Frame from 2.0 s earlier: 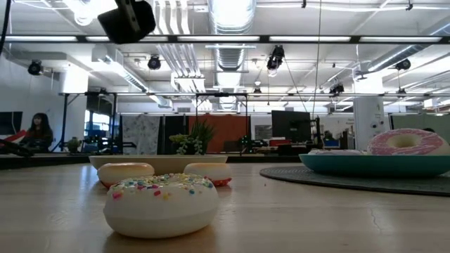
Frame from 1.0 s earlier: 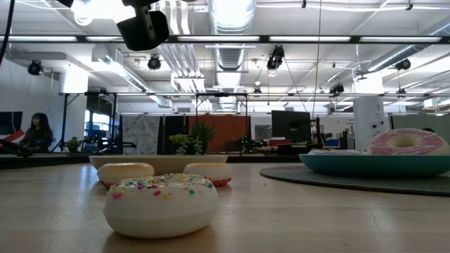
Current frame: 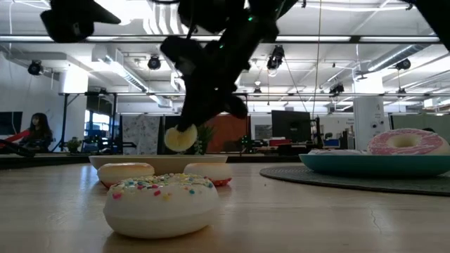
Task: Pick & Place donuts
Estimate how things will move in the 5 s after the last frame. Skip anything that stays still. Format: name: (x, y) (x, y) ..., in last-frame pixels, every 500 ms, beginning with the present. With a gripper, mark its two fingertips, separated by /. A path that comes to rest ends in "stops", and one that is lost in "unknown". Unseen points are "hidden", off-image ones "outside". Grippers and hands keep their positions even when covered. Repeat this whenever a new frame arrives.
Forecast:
white donut with sprinkles: (161, 206) (161, 206) (161, 206) (161, 206) (161, 206) (161, 206) (161, 205) (166, 185) (174, 154) (182, 123) (190, 124)
robot's left gripper: (118, 18)/outside (99, 25)/(96, 2) (97, 35)/(94, 13) (94, 36)/(91, 15) (94, 44)/(91, 24) (93, 52)/(90, 34) stops
robot's right gripper: (180, 127)/(180, 128) (172, 157)/(173, 157) (181, 136)/(190, 137) (201, 92)/(201, 94) (210, 78)/(207, 103) (173, 126)/(178, 143) (156, 148)/(165, 157) (152, 157)/(162, 163) (160, 207)/(169, 202) (190, 195)/(192, 195) (194, 132)/(194, 132)

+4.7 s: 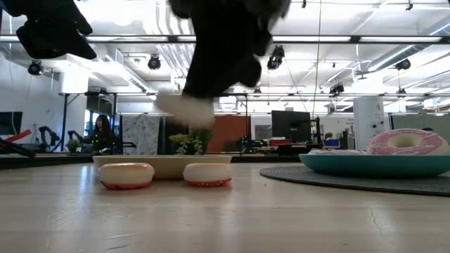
white donut with sprinkles: (185, 110) (193, 133) (196, 147) (191, 146) (187, 145) (182, 147) (177, 153) (174, 156) (174, 156) (174, 156) hidden
red-frosted donut: (207, 174) (207, 174) (207, 174) (207, 174) (207, 174) (207, 174) (207, 174) (207, 174) (207, 174) (207, 174) (201, 160)
robot's left gripper: (92, 53)/(89, 34) (94, 53)/(91, 34) (98, 52)/(96, 34) (125, 76)/(128, 53) (159, 104)/(159, 103) (176, 136)/(176, 136) (178, 141)/(179, 141) (144, 102)/(144, 102) (120, 95)/(120, 95) stops
robot's right gripper: (183, 118)/(183, 119) (197, 144)/(198, 144) (196, 147)/(204, 147) (191, 146)/(200, 144) (186, 144)/(199, 146) (185, 143)/(199, 145) (203, 142)/(215, 143) (198, 131)/(210, 133) (213, 97)/(210, 103) (215, 156)/(213, 148) (203, 168)/(203, 160)

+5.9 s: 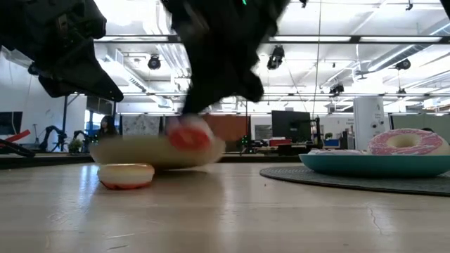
red-frosted donut: (190, 134) (160, 42) (182, 22) (181, 13) (181, 22) (181, 21) (179, 20) (180, 23) (180, 25) (181, 29) (181, 30)
beige plate: (157, 152) (143, 166) stops
robot's left gripper: (119, 96)/(119, 96) (135, 38)/(135, 38) (139, 4)/outside (152, 22)/(164, 15) (161, 22)/(172, 14) (178, 32)/(189, 25) (174, 26)/(185, 22) (172, 29)/(182, 26) (169, 32)/(179, 30) (173, 31)/(183, 30) (178, 31)/(179, 31)
robot's right gripper: (184, 124)/(184, 124) (159, 33)/(159, 33) (187, 22)/(187, 22) (185, 9)/(185, 9) (186, 18)/(186, 18) (185, 14)/(185, 15) (185, 18)/(185, 18) (186, 21)/(186, 21) (186, 22)/(186, 22) (187, 25)/(187, 25) (187, 27)/(187, 27)

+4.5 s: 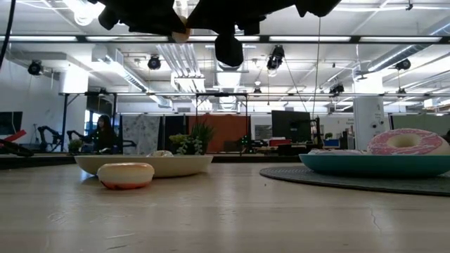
red-frosted donut: (181, 29) (181, 30) (177, 39) (133, 97) (116, 145) (118, 155) hidden hidden hidden hidden hidden
robot's left gripper: (173, 31)/(183, 30) (178, 31)/(179, 31) (173, 40)/(173, 40) (129, 89)/(129, 90) (103, 152)/(103, 153) (115, 154)/(114, 156) (115, 131)/(112, 134) (92, 78)/(83, 70) (62, 77)/(56, 63) (68, 51)/(62, 35) (67, 53)/(59, 40)
robot's right gripper: (187, 25)/(187, 25) (187, 27)/(187, 27) (182, 27)/(186, 41) (239, 17)/(250, 34) (242, 25)/(253, 41) (240, 25)/(251, 41) (240, 24)/(250, 40) (226, 30)/(235, 52) (174, 67)/(170, 84) (122, 143)/(130, 136) (112, 172)/(122, 163)

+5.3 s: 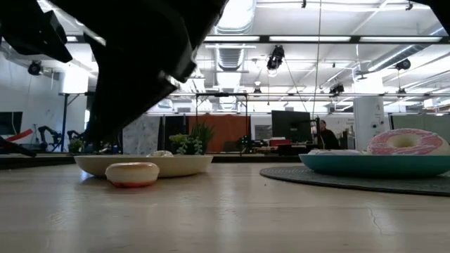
golden donut with pink frosting: (132, 174) (132, 174) (134, 175) (129, 176) (129, 95) (155, 16) (164, 3) (163, 1) (161, 0) stops
robot's left gripper: (66, 55)/(58, 43) (67, 55)/(59, 43) (69, 55)/(60, 43) (69, 55)/(61, 43) (80, 38)/(72, 26) outside (125, 2)/(129, 1) (143, 11)/(148, 11) (145, 8)/(150, 11) outside outside/(154, 0)
robot's right gripper: (96, 141)/(109, 135) (115, 165)/(126, 156) (125, 176)/(135, 166) (125, 189)/(136, 186) (85, 73)/(87, 73) (161, 14)/(161, 14) (166, 3)/(166, 3) outside outside stops

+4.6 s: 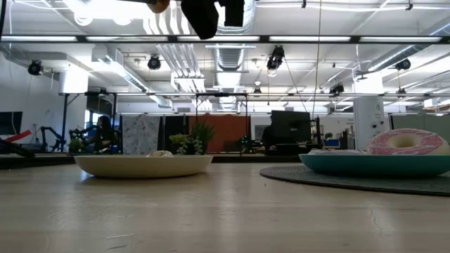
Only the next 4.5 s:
golden donut with pink frosting: (158, 0) (157, 1) (157, 6) (155, 8) (157, 58) (163, 137) (163, 150) (162, 154) (161, 158) (161, 158)
robot's left gripper: outside outside/(155, 1) (154, 1)/(154, 1) (153, 6)/(153, 6) (154, 61)/(154, 61) (155, 144)/(155, 144) (158, 147)/(158, 150) (141, 110)/(141, 111) (129, 71)/(127, 63) (159, 136)/(162, 133)
robot's right gripper: outside outside (158, 3)/(158, 4) outside/(158, 21) (215, 10)/(229, 31) (227, 10)/(242, 30) (229, 14)/(243, 34) (229, 15)/(244, 35) (224, 27)/(241, 48) (227, 20)/(244, 41)

